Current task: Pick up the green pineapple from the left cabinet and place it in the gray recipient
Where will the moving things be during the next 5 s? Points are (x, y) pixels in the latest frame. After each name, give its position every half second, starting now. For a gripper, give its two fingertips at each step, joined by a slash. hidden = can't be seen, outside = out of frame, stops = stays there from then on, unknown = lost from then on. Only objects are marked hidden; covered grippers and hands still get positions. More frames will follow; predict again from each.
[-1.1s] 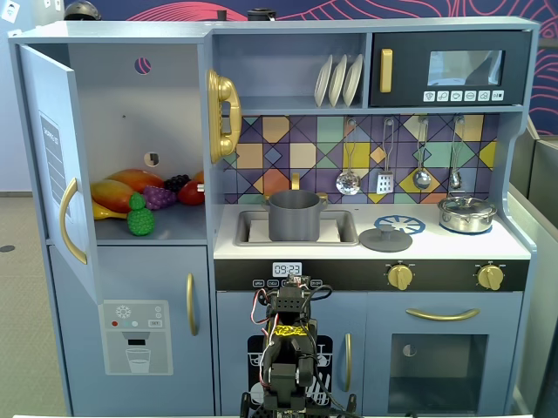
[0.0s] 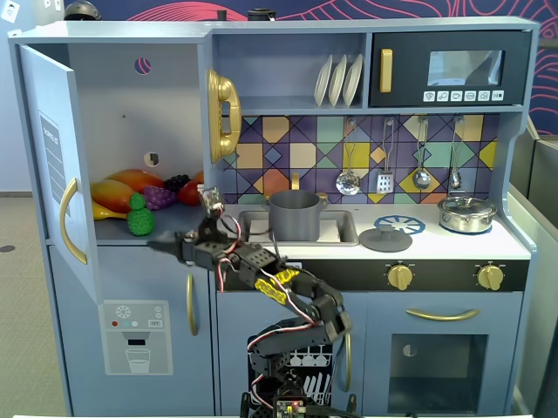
green toy pineapple: (139, 216) (139, 216) (139, 215) (141, 212) (145, 195) (189, 162) (249, 144) hidden hidden hidden hidden
black robot gripper: (146, 245)/(149, 242) (136, 231)/(151, 224) (129, 233)/(164, 217) (124, 226)/(157, 213) (130, 206)/(155, 198) (173, 174)/(200, 169) (248, 165)/(278, 164) (278, 178)/(306, 180) (279, 190)/(310, 192) (282, 243)/(299, 244) (285, 289)/(291, 289)

